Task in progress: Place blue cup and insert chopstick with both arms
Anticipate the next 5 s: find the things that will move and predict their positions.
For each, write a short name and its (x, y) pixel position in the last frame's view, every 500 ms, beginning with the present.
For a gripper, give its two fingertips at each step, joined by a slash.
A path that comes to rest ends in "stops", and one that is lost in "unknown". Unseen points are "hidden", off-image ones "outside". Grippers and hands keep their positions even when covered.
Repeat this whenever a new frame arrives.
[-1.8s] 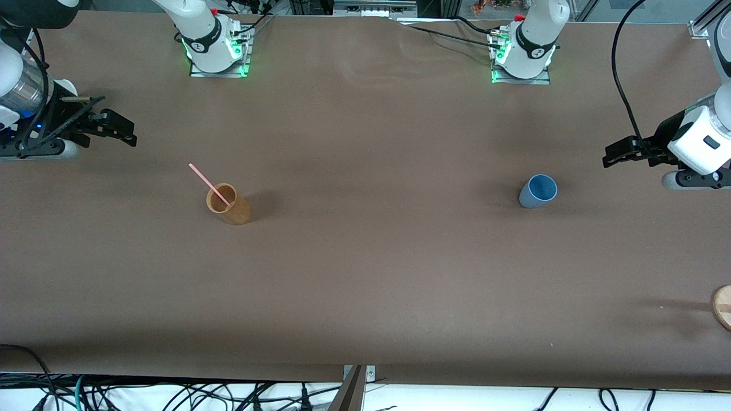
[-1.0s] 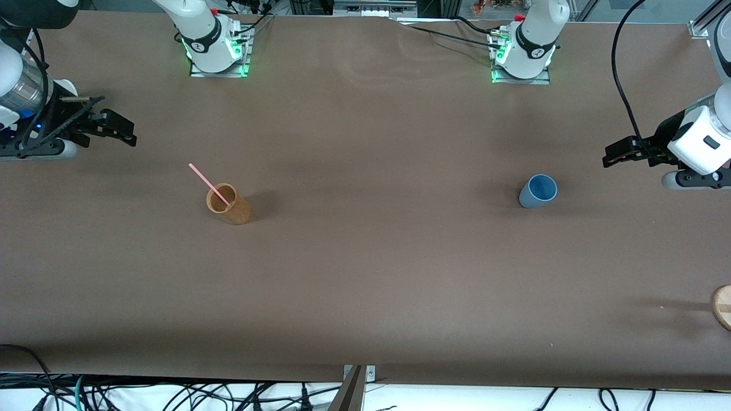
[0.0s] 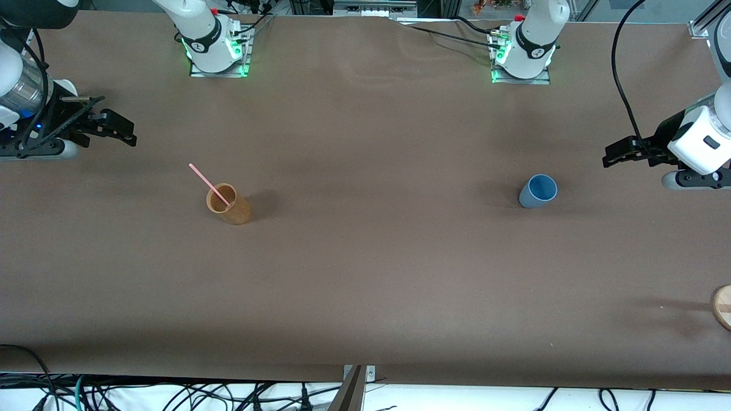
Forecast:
robot's left gripper: (605, 163)/(647, 162) (605, 163)/(647, 162) (605, 163)/(647, 162) (606, 163)/(648, 163) (589, 174)/(630, 174) (578, 190)/(615, 192) (563, 198)/(597, 200) (553, 194)/(584, 198) (546, 190)/(576, 195) (541, 189)/(571, 193) (549, 191)/(558, 192)

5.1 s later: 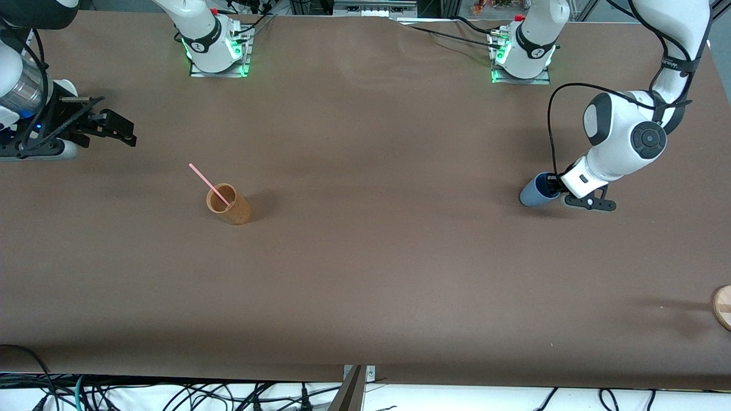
blue cup: (539, 190) (492, 191) (446, 193) (399, 195) (362, 200) (343, 202) stops
robot's left gripper: (551, 191)/(556, 192) (555, 191)/(557, 191) (506, 196)/(509, 197) (417, 195)/(419, 195) (365, 198)/(367, 198) (353, 200)/(355, 200) (345, 202)/(362, 200) (343, 204)/(375, 200) (384, 221)/(420, 214) (458, 218)/(498, 217) (548, 214)/(589, 219)
robot's right gripper: (90, 144)/(133, 143) (90, 144)/(133, 143) (90, 144)/(133, 143) (90, 144)/(133, 143) (90, 144)/(133, 143) (90, 144)/(133, 143) (90, 144)/(133, 143) (91, 144)/(133, 143) (123, 147)/(164, 143) (163, 180)/(197, 165) (184, 186)/(208, 170)

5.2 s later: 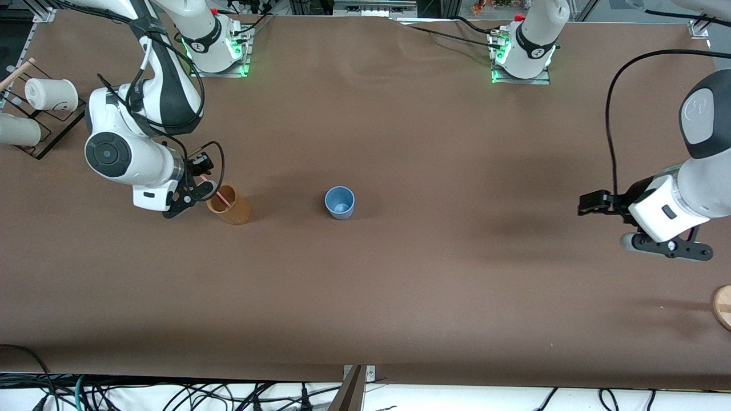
pink chopstick: (214, 188) (214, 188) (218, 188) (222, 183) (230, 174) (290, 164) (331, 162) (337, 175) (343, 182) stops
robot's left gripper: (581, 210)/(623, 218) (587, 191)/(627, 198) (587, 188)/(626, 195) (570, 181)/(608, 190) (563, 167)/(601, 178) (555, 161)/(593, 172) (572, 148)/(611, 158) (583, 150)/(621, 159) (578, 154)/(616, 164) (573, 158)/(612, 168) (563, 163)/(601, 172)
robot's right gripper: (190, 183)/(207, 172) (202, 178)/(208, 174) (203, 177)/(205, 175) (200, 167)/(203, 165) (202, 147)/(206, 145) (277, 136)/(280, 136) (327, 145)/(330, 146) (331, 162)/(334, 163) (315, 171)/(339, 174) (227, 170)/(265, 174) (137, 164)/(179, 165)

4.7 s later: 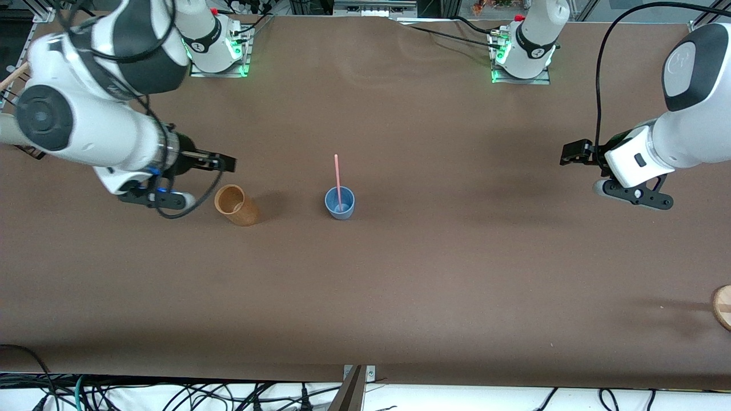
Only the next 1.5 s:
robot's right gripper: (193, 162)/(231, 167) (116, 163)/(158, 162) (102, 155)/(144, 153) (84, 146)/(126, 146)

